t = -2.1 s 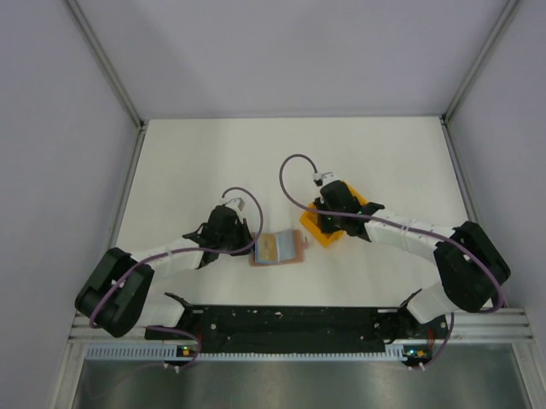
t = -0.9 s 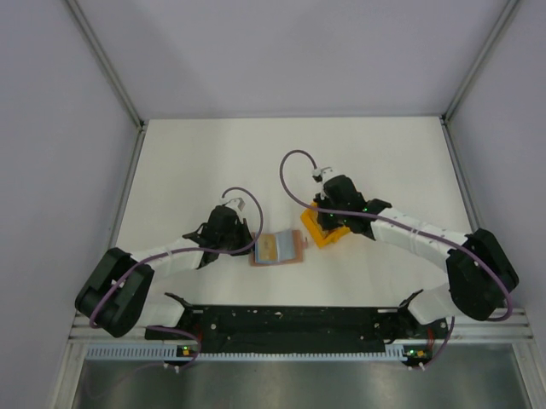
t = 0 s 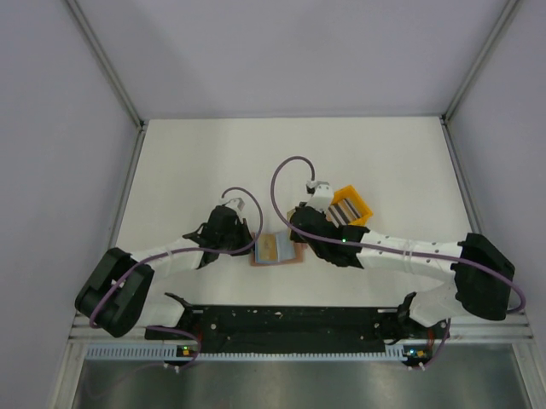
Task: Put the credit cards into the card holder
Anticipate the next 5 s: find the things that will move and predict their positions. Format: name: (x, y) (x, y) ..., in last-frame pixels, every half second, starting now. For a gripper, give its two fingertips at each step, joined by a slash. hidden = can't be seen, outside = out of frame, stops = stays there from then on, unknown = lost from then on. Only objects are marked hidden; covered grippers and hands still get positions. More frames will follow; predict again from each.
gold credit card: (296, 221) (272, 235) (268, 239) (265, 242) (268, 242) hidden hidden (286, 239) (283, 247) stops
robot's right gripper: (292, 223)/(292, 223) (272, 231)/(272, 231) (265, 238)/(265, 238) (262, 241)/(262, 241) (265, 240)/(265, 240) (273, 238)/(273, 238) (287, 232)/(287, 232) (279, 238)/(279, 238) (281, 246)/(281, 246) stops

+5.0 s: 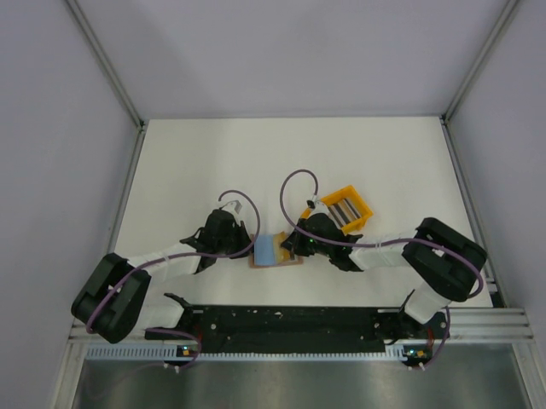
gold credit card: (282, 247) (281, 247) (280, 247) (278, 248) (278, 249) (271, 249) (268, 249) stops
robot's right gripper: (282, 244)/(282, 244) (281, 244)/(281, 244) (280, 245)/(280, 245) (277, 247)/(278, 247) (278, 247)/(284, 248) (270, 249)/(276, 249) (268, 249)/(272, 249) (263, 249)/(269, 249) (274, 240)/(281, 240) (317, 209)/(328, 209) (327, 214)/(338, 213)

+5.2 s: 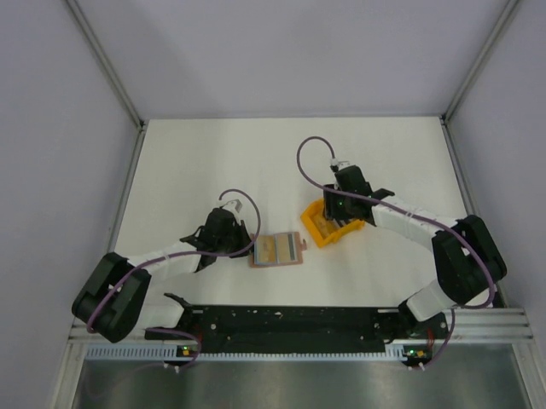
yellow plastic bin: (335, 217) (331, 221) (329, 223) (328, 223) (327, 225) (325, 226) (324, 227) (323, 227) (323, 226) (327, 223) (328, 222)
gold credit card: (323, 224) (320, 227) (318, 229) (317, 229) (315, 231) (312, 232) (311, 232) (311, 233) (312, 233) hidden hidden
robot's right gripper: (325, 214)/(337, 213) (320, 216)/(330, 215) (315, 223)/(322, 222) (326, 215)/(343, 212) (325, 221)/(341, 217) (318, 225)/(332, 221) (313, 226)/(324, 223) (309, 226)/(320, 223) (311, 231)/(322, 225) (315, 225)/(319, 223) (315, 224)/(316, 224)

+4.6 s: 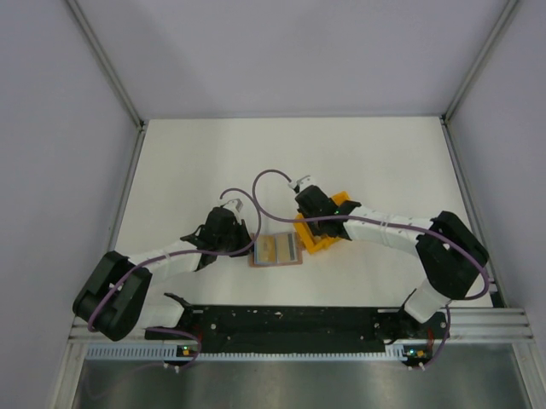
robot's right gripper: (316, 224)/(319, 223) (314, 225)/(314, 225) (308, 230)/(310, 229) (299, 234)/(304, 232) (295, 237)/(299, 234) (294, 235)/(302, 231) (297, 232)/(307, 228) (297, 234)/(307, 231) (297, 236)/(305, 234) (298, 235)/(304, 233) (301, 232)/(303, 231)

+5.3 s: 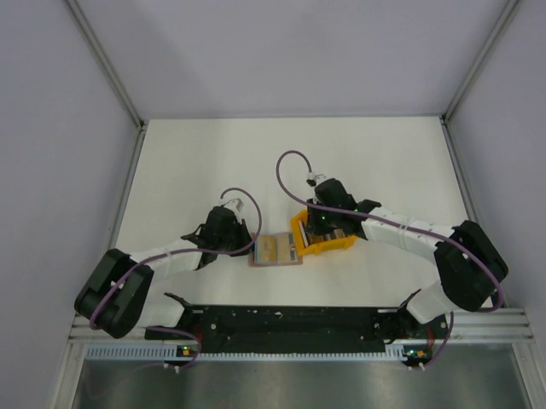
yellow plastic bin: (324, 228) (324, 228) (324, 228) (324, 228) (324, 228) (325, 228) (328, 225) (333, 220) stops
gold credit card: (314, 231) (314, 230) (315, 228) (307, 228) (296, 229) (284, 234) (296, 238) (309, 238) (286, 241) (264, 241) (264, 243)
robot's right gripper: (307, 230)/(308, 229) (310, 230)/(311, 230) (311, 232)/(311, 232) (315, 220)/(315, 220) (295, 231)/(295, 231) (282, 237)/(282, 237) (298, 243)/(298, 243) (315, 238)/(315, 238) (276, 244)/(276, 244) (262, 243)/(262, 243) (261, 245)/(261, 245)

